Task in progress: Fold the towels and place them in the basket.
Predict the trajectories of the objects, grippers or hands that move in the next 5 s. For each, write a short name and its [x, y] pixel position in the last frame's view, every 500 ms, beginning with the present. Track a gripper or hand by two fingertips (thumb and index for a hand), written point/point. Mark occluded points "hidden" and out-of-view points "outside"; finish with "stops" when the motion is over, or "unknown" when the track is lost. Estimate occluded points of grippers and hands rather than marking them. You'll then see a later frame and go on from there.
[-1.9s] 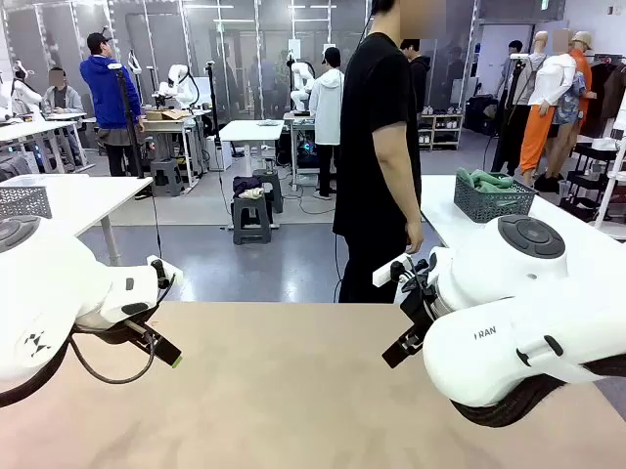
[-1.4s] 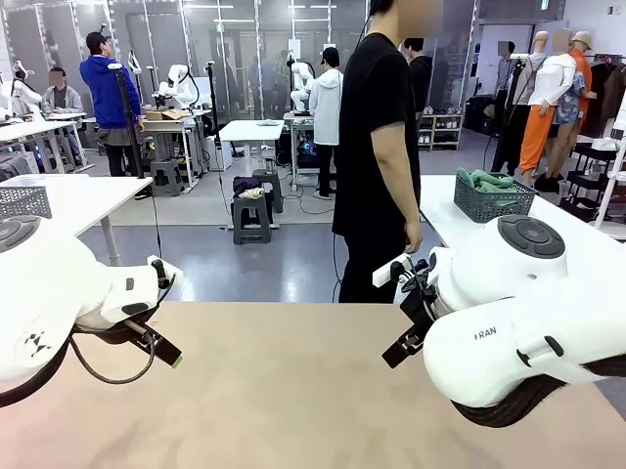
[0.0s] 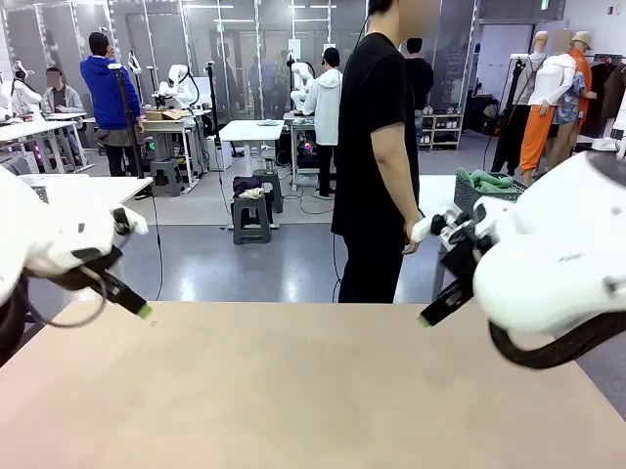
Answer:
gray perforated basket: [494, 199] [494, 199] [494, 199] [494, 199] [494, 199] [494, 199] [494, 199] [485, 199] [475, 199] [460, 188] [481, 146]
green towel with loop: [487, 185] [487, 185] [487, 185] [487, 185] [487, 185] [487, 185] [487, 185] [481, 185] [476, 185] [465, 177] [468, 148]
hand on the left: [412, 249]/[403, 254] [412, 249]/[403, 254] [411, 249]/[402, 254] [411, 250]/[401, 255] [411, 250]/[402, 255] [414, 248]/[405, 252] [420, 241]/[409, 246] [446, 222]/[438, 229] [472, 202]/[467, 212] [475, 180]/[470, 190] [490, 140]/[489, 150]
hand on the right: outside outside outside outside outside outside outside outside [447, 165]/[451, 173] outside [460, 121]/[466, 123]
robot's left gripper: [144, 310]/[116, 289] [77, 224]/[53, 205] outside outside outside outside outside stops
robot's right gripper: [455, 294]/[425, 319] [523, 210]/[496, 234] [594, 162]/[572, 187] outside outside outside stops

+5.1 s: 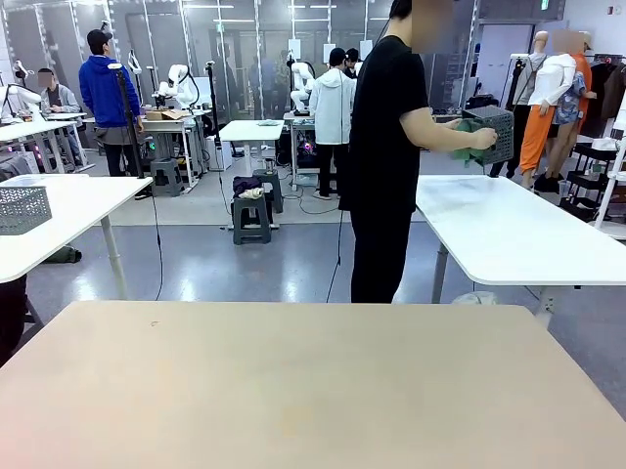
gray perforated basket: [487, 136] [493, 124] [500, 114] [482, 187] [527, 209] [572, 232] [581, 236] stops
green towel with loop: [469, 142] [471, 176] [469, 187] stops
light blue towel: hidden [464, 159] [456, 172] stops
hand on the left: [494, 132]/[494, 142] [499, 120]/[500, 131] [509, 111]/[511, 121] [495, 176]/[493, 189] [434, 224]/[437, 234] [372, 273]/[380, 279] [374, 273]/[382, 278] [393, 269]/[401, 273] [408, 261]/[410, 265] [420, 246]/[410, 252] [414, 215]/[403, 223]
hand on the right: [460, 121]/[466, 123] [464, 116]/[469, 121] [473, 111]/[471, 106] outside outside [546, 204]/[559, 207] [498, 200]/[508, 207] [455, 199]/[463, 204] [435, 189]/[441, 193] [423, 171]/[424, 176] [420, 177]/[427, 177]

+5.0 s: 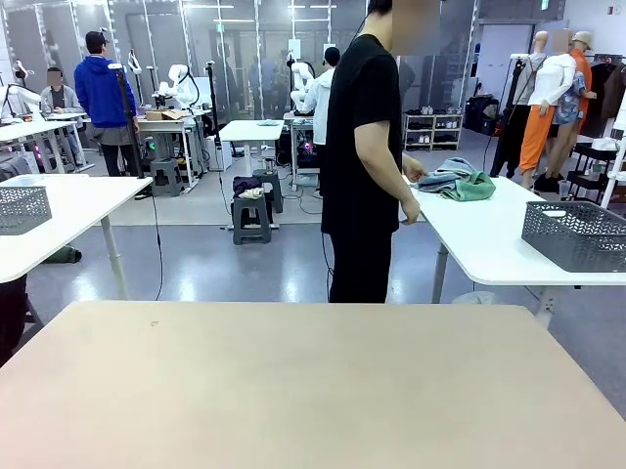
blue towel with loop: [437, 181] [438, 158] [433, 168] [430, 177] [432, 183] [434, 188] [410, 203] [358, 231] [311, 238] [285, 267] [274, 390]
hand on the left: [414, 215]/[403, 223] [429, 176]/[422, 187] [439, 155]/[434, 165] [446, 139]/[443, 150] [448, 147]/[443, 159] [450, 155]/[443, 169] [410, 168]/[403, 182] [324, 195]/[321, 206] [241, 190]/[245, 201] [195, 173]/[196, 187] [214, 315]/[211, 329]
hand on the right: [420, 177]/[427, 177] [434, 120]/[437, 127] [437, 124]/[441, 130] [438, 128]/[443, 133] [434, 132]/[438, 137] [429, 136]/[432, 142] [418, 146]/[422, 154] [398, 176]/[398, 184] [376, 184]/[368, 195] [378, 182]/[368, 196] [354, 321]/[348, 338]

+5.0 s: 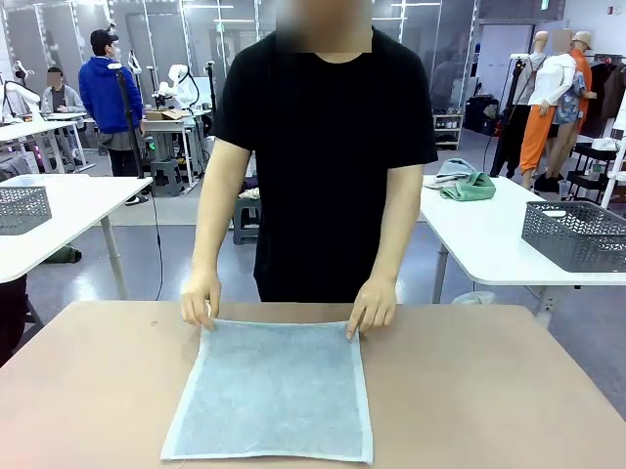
blue towel with loop: [274, 390] [279, 377] stops
green towel with loop: [469, 187] [469, 187] [469, 187] [469, 187] [469, 187] [469, 187] [469, 186] [467, 185] [465, 184] [440, 183] [424, 199]
hand on the left: [214, 315]/[211, 329] [225, 309]/[223, 322] [217, 298]/[226, 313] [298, 269]/[304, 277] [350, 249]/[352, 255] [384, 235]/[380, 242] [406, 224]/[398, 232] [413, 218]/[404, 227] [419, 211]/[410, 221] [438, 167]/[431, 182] [438, 172]/[430, 186]
hand on the right: [354, 321]/[348, 338] [354, 313]/[352, 329] [369, 302]/[379, 319] [388, 263]/[396, 273] [405, 228]/[413, 234] [421, 197]/[429, 200] [434, 177]/[443, 177] [445, 174]/[454, 171] [455, 171]/[465, 165] [432, 160]/[440, 164] outside
robot's left gripper: outside outside outside outside outside [60, 319]/[72, 282] [79, 379]/[94, 341] [79, 380]/[94, 341] [110, 392]/[127, 352] [167, 411]/[184, 372] [159, 455]/[180, 411]
robot's right gripper: outside outside outside outside [567, 197]/[570, 220] [481, 301]/[482, 339] [457, 338]/[457, 376] [457, 337]/[457, 376] [440, 344]/[441, 384] [381, 399]/[384, 447] [374, 419]/[376, 467]

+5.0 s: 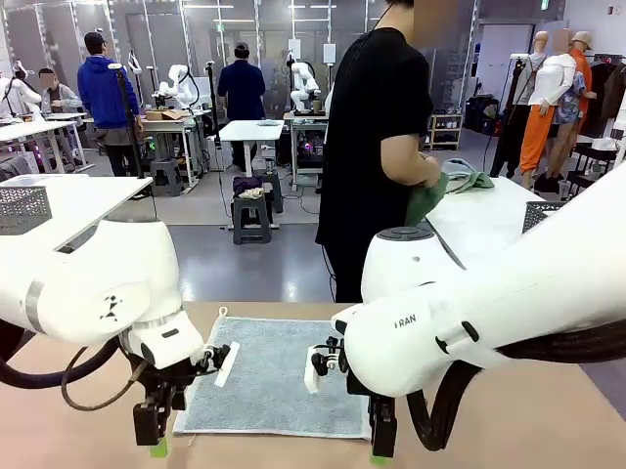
green towel with loop: [424, 199] [436, 191] [447, 184] [462, 185] [482, 202] [456, 212] [457, 208] [461, 208] [458, 209] stops
hand on the left: [438, 172]/[430, 186] [462, 158]/[454, 171] [485, 143]/[479, 156] [492, 150]/[486, 162] [475, 187]/[469, 199] [431, 203]/[424, 215] [471, 191]/[464, 204] [490, 199]/[485, 208] [491, 208]/[486, 220] [473, 215]/[475, 223] [453, 222]/[454, 230]
hand on the right: outside outside outside [457, 135]/[462, 141] [441, 162]/[446, 168] outside [442, 165]/[447, 171] [460, 172]/[467, 177] outside [433, 202]/[439, 207] [441, 204]/[450, 207]
robot's left gripper: [159, 455]/[180, 411] [165, 453]/[186, 408] [169, 454]/[189, 410] [169, 453]/[189, 410] [171, 450]/[189, 407] [176, 444]/[187, 419] [182, 428]/[183, 426] stops
robot's right gripper: [374, 419]/[376, 467] [373, 413]/[374, 459] [369, 416]/[370, 462] [365, 419]/[366, 464] [363, 418]/[365, 463] [361, 425]/[362, 457] [360, 434]/[360, 444] [360, 437]/[360, 442] [359, 431]/[359, 436] stops

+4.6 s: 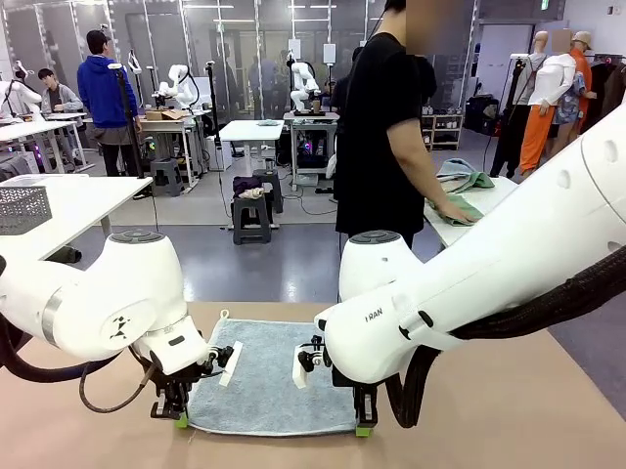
blue towel with loop: [279, 378] [279, 377] [279, 375] [279, 370] [280, 360] [279, 354] [279, 348] stops
green towel with loop: [457, 209] [456, 210] [455, 211] [454, 211] hidden hidden hidden hidden hidden [505, 251] [506, 253]
hand on the left: [469, 216]/[472, 224] [449, 224]/[449, 232] [429, 232]/[427, 240] [417, 236]/[413, 244] outside outside outside outside outside outside outside
hand on the right: [433, 202]/[439, 207] [442, 204]/[452, 206] [451, 206]/[465, 206] [457, 207]/[473, 205] outside outside outside outside outside [501, 262]/[526, 260] [491, 263]/[512, 262]
robot's left gripper: [181, 425]/[183, 421] [180, 426]/[181, 422] [180, 423]/[182, 420] [178, 399]/[180, 396] [191, 355]/[192, 352] [202, 328]/[203, 326] [208, 321]/[209, 319] [207, 320]/[209, 310] [203, 314]/[206, 299] [179, 292]/[184, 278] [132, 287]/[139, 270]
robot's right gripper: [361, 432]/[361, 439] [362, 433]/[363, 436] [362, 431]/[362, 434] [359, 404]/[359, 407] [359, 368]/[360, 370] [358, 346]/[358, 348] [355, 327]/[355, 329] [355, 318]/[356, 329] [354, 305]/[356, 320] [359, 280]/[352, 304] [373, 284]/[359, 310]

